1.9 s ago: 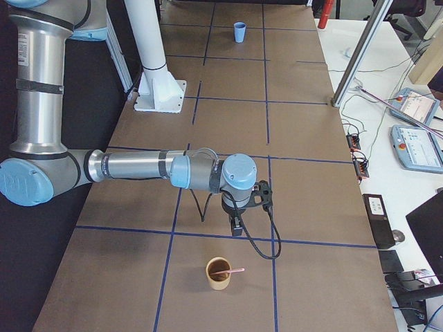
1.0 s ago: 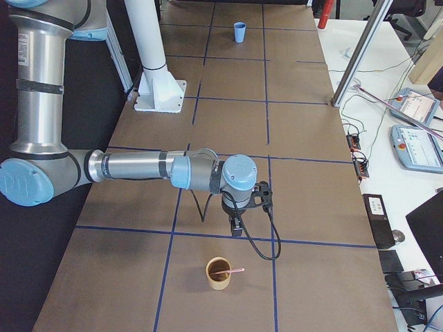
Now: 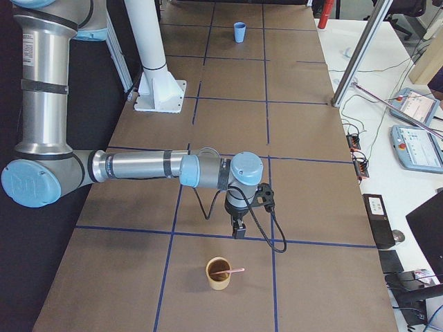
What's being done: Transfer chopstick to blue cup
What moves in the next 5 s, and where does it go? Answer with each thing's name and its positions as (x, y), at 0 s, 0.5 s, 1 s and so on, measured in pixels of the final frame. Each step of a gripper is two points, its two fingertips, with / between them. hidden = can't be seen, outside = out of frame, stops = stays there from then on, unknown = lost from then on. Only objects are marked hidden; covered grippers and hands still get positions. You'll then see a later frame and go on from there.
blue cup: (239, 33) (239, 33) (239, 33) (239, 33) (240, 34) (248, 47) (243, 69) (239, 82) (238, 88) stops
robot's left gripper: (250, 1)/(248, 5) (245, 15)/(245, 20) (242, 21)/(241, 26) (239, 26)/(238, 30) (240, 29)/(240, 29) (250, 38)/(250, 38) (244, 66)/(244, 66) (239, 79)/(239, 79) (238, 84)/(238, 84) stops

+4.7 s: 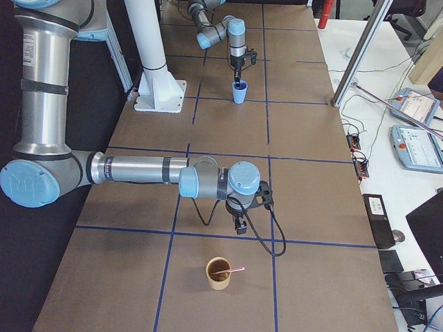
pink chopstick: (227, 271) (227, 271) (227, 271) (227, 271) (227, 271) (228, 271) (229, 270) (231, 269) (231, 258) (235, 223) (240, 185)
robot's left gripper: (238, 86)/(238, 88) (243, 77)/(241, 82) (251, 60)/(251, 66) (254, 57)/(254, 63) stops
robot's right gripper: (231, 204)/(237, 228) (230, 202)/(236, 225) (222, 222)/(229, 247) (222, 246)/(227, 274) (237, 252)/(239, 281) (235, 254)/(236, 281) (236, 264)/(236, 272) (241, 263)/(241, 266) (236, 250)/(236, 252) (230, 229)/(230, 232) (240, 187)/(240, 189)

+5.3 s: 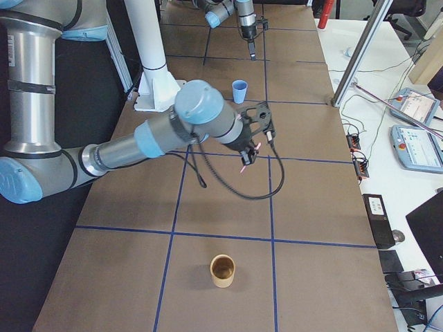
pink chopstick: (251, 158) (249, 117) (247, 76) (246, 70) (245, 74) hidden hidden hidden hidden (247, 85) (247, 85)
robot's left gripper: (253, 56)/(253, 62) (258, 51)/(259, 56) (262, 48)/(263, 54) (261, 48)/(263, 54) (261, 48)/(262, 54) (261, 47)/(263, 53) (263, 40)/(263, 47) (264, 21)/(260, 29) (266, 4)/(261, 9) outside/(263, 0) outside
robot's right gripper: (258, 145)/(258, 147) (267, 87)/(267, 89) (254, 63)/(254, 64) (251, 62)/(251, 64) (250, 68)/(250, 70) (248, 73)/(249, 79) (257, 74)/(259, 90) (267, 114)/(272, 131) (272, 166)/(282, 185) (266, 204)/(277, 226) (264, 210)/(276, 233)

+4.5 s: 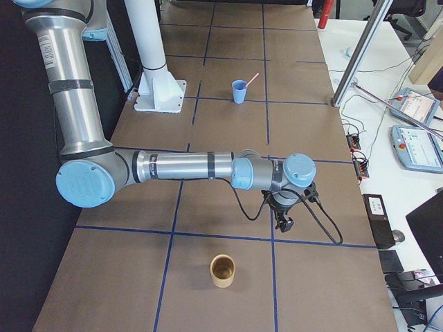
robot's left gripper: outside/(262, 1) outside outside outside outside outside stops
robot's right gripper: (267, 202)/(278, 225) (264, 209)/(275, 232) (263, 211)/(273, 235) (261, 208)/(271, 232) (260, 207)/(267, 232) (258, 210)/(266, 235) (247, 218)/(254, 242) (232, 216)/(238, 241) (229, 208)/(232, 233) (234, 205)/(235, 229) (237, 206)/(239, 230)

